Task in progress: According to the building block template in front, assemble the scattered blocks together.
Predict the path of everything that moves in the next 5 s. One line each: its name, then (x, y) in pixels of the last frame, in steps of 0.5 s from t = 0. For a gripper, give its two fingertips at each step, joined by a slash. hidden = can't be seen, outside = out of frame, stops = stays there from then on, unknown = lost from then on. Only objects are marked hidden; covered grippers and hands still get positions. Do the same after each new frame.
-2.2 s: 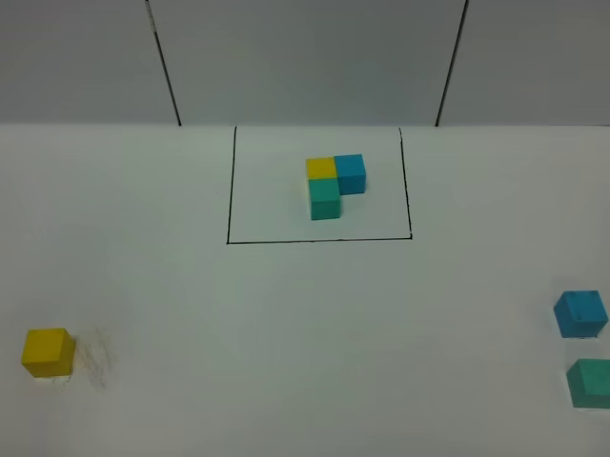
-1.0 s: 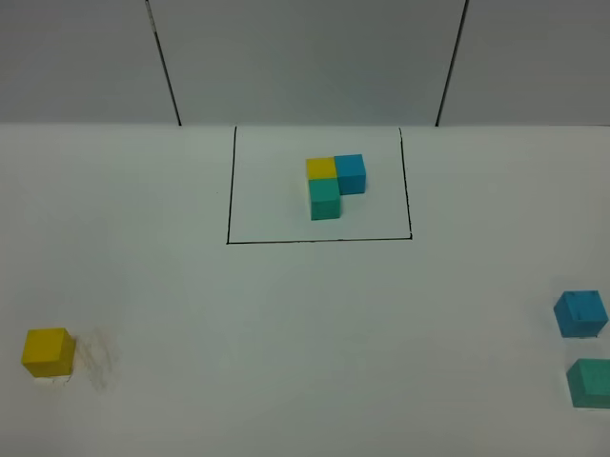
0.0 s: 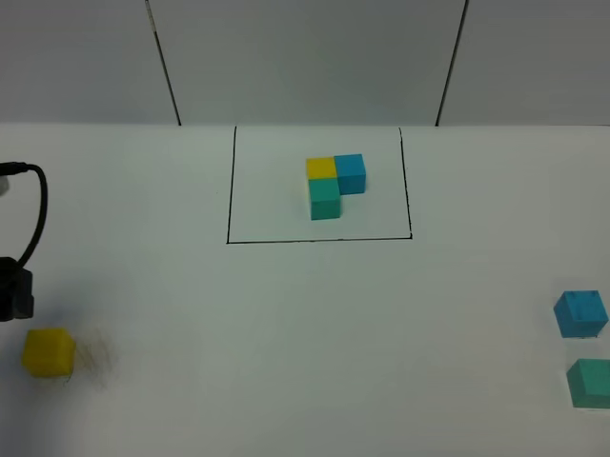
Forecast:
yellow block: (49, 352) (49, 352) (49, 352) (52, 346) (104, 310) (244, 279) (309, 301) (315, 321) (319, 330) stops
left gripper: (24, 317)/(0, 327) (44, 334)/(1, 343) (65, 350)/(2, 360) (68, 347)/(18, 350) (117, 317)/(83, 301) (246, 294)/(241, 268) (311, 314)/(310, 287) (318, 335)/(317, 307) (321, 344)/(320, 315) (322, 346)/(321, 314) (324, 349)/(322, 306)

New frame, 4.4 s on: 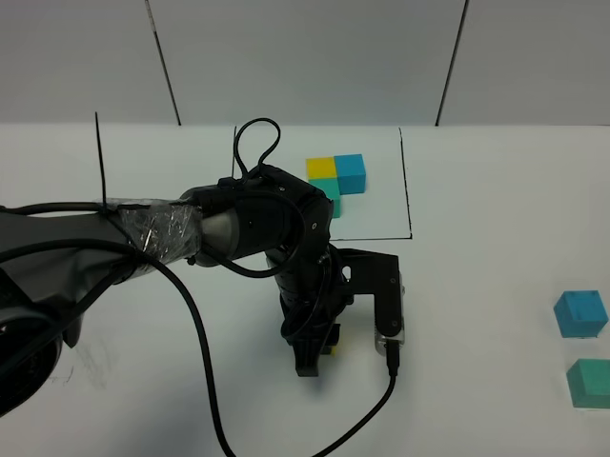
left gripper: (322, 346)/(321, 316) (323, 349)/(322, 308) (325, 352)/(323, 299) (227, 260)/(251, 214) (139, 178)/(186, 139) outside outside outside outside outside outside

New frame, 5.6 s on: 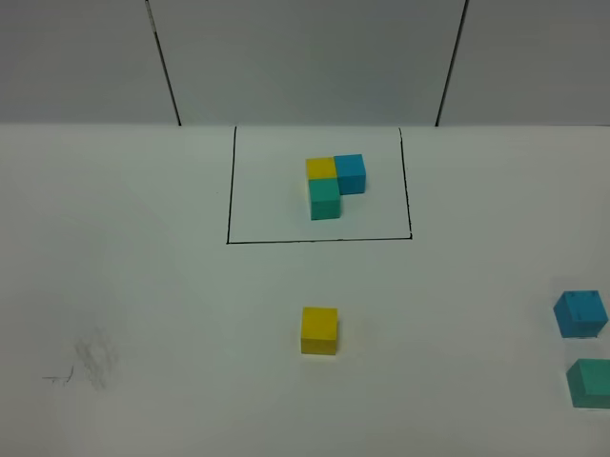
blue block: (580, 314) (580, 314) (580, 314) (580, 314) (580, 314) (580, 314) (580, 314) (580, 314) (575, 301) (568, 286) (501, 294)
right gripper: outside outside outside outside (608, 308)/(608, 312) (590, 301)/(608, 304) (568, 294)/(608, 296) (555, 312)/(608, 314) (553, 306)/(602, 304) (553, 297)/(592, 290) (492, 308)/(517, 292)

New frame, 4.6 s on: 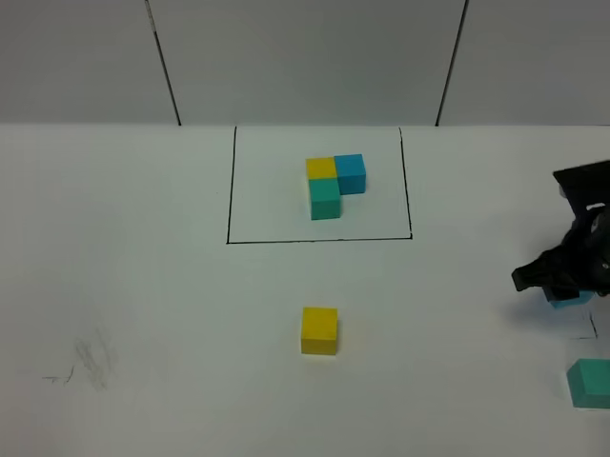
blue block: (567, 285) (492, 295) (417, 305) (369, 317) (360, 321) (356, 323) (355, 327) stops
right gripper: (553, 296)/(591, 288) (483, 309)/(506, 293) (414, 322)/(422, 297) (370, 336)/(370, 305) (362, 340)/(362, 309) (359, 342)/(359, 310) (358, 346)/(358, 314) (358, 351)/(357, 314) (359, 358)/(357, 300) (442, 321)/(468, 288) (496, 333)/(530, 316)

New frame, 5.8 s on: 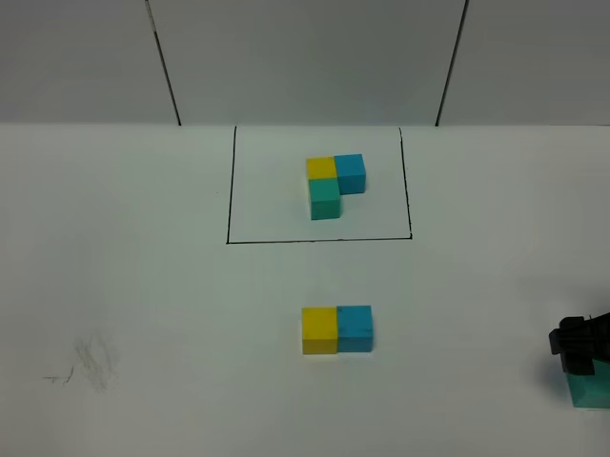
green block: (593, 384) (593, 384) (592, 384) (590, 371) (543, 376) (446, 400) (359, 398) (316, 391) (309, 391) (314, 387) (320, 382)
right gripper: (570, 373)/(608, 376) (556, 381)/(608, 383) (564, 388)/(608, 389) (571, 376)/(608, 377) (523, 379)/(564, 382) (423, 401)/(468, 406) (336, 398)/(381, 399) (294, 396)/(338, 392) (288, 393)/(331, 389) (293, 388)/(336, 385) (298, 383)/(342, 381)

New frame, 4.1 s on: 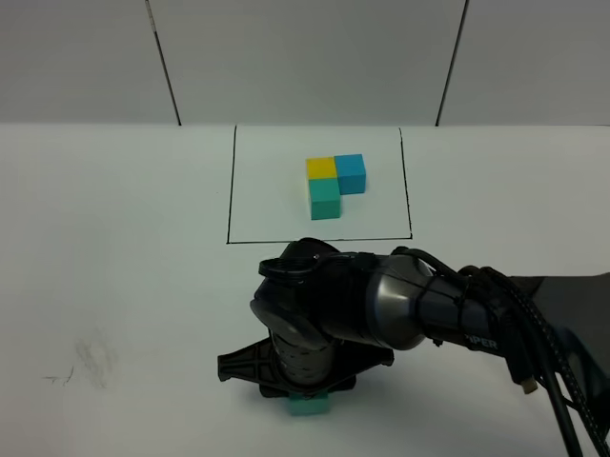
green block: (308, 390) (316, 386) (320, 380) (320, 373) (319, 366) (319, 364) (322, 365) stops
right gripper: (286, 392)/(330, 388) (295, 387)/(338, 384) (298, 381)/(342, 379) (298, 375)/(342, 373) (297, 368)/(341, 367) (298, 367)/(341, 366) (301, 367)/(344, 366) (301, 366)/(345, 365) (301, 366)/(345, 365) stops

